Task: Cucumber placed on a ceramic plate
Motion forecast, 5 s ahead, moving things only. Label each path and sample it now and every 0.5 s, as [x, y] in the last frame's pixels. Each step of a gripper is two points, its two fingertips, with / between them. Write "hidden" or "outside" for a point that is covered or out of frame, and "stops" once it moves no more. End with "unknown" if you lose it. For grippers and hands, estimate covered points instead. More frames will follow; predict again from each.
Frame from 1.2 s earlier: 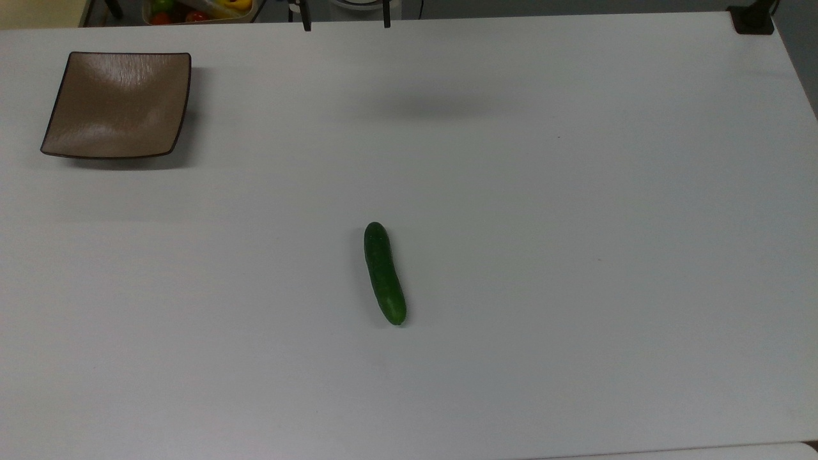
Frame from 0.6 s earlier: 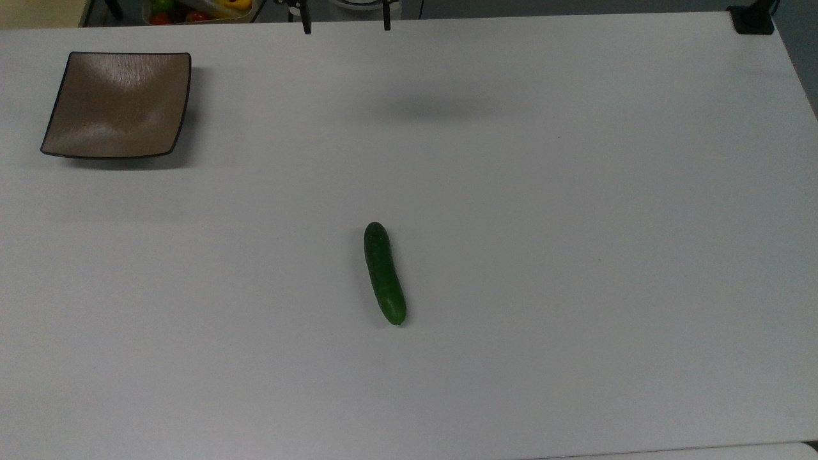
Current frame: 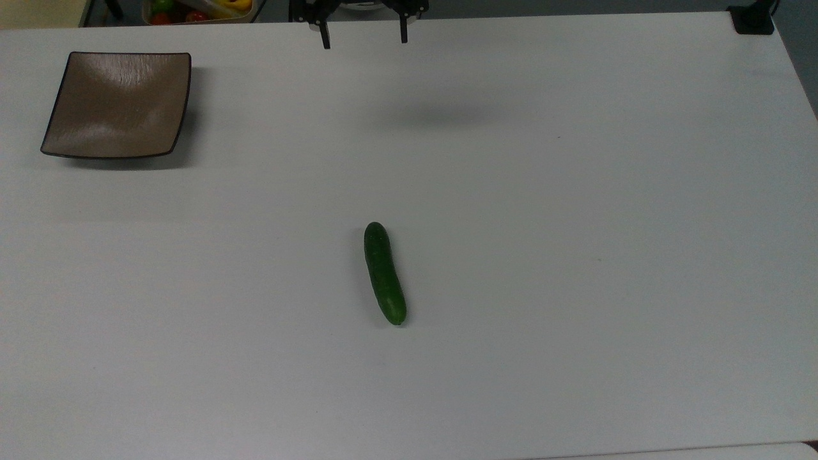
green cucumber: [385, 273] [385, 273] [385, 273] [385, 273] [385, 273] [385, 273] [386, 275] [387, 274] [381, 255] [368, 190] [325, 108]
gripper: [330, 44]/[400, 38] [340, 116]/[409, 109] [341, 199]/[408, 194] [345, 249]/[408, 244] [355, 266]/[415, 261] [359, 277]/[417, 271] [363, 281]/[412, 275] [375, 284]/[400, 281] [367, 269]/[395, 267] [352, 196]/[383, 194] [326, 106]/[356, 105]

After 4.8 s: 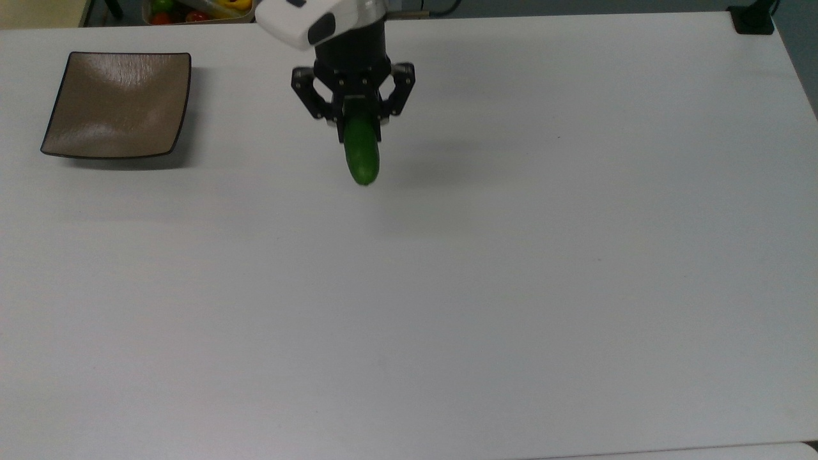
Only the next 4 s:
green cucumber: [359, 130] [262, 80] [139, 68] [121, 90] [123, 102] [125, 107] stops
gripper: [343, 134]/[374, 133] [248, 87]/[278, 87] [120, 66]/[149, 64] [96, 84]/[122, 82] [113, 108]/[138, 105] [87, 99]/[144, 95] [73, 48]/[139, 44] [125, 9]/[196, 12] [247, 12]/[319, 17]

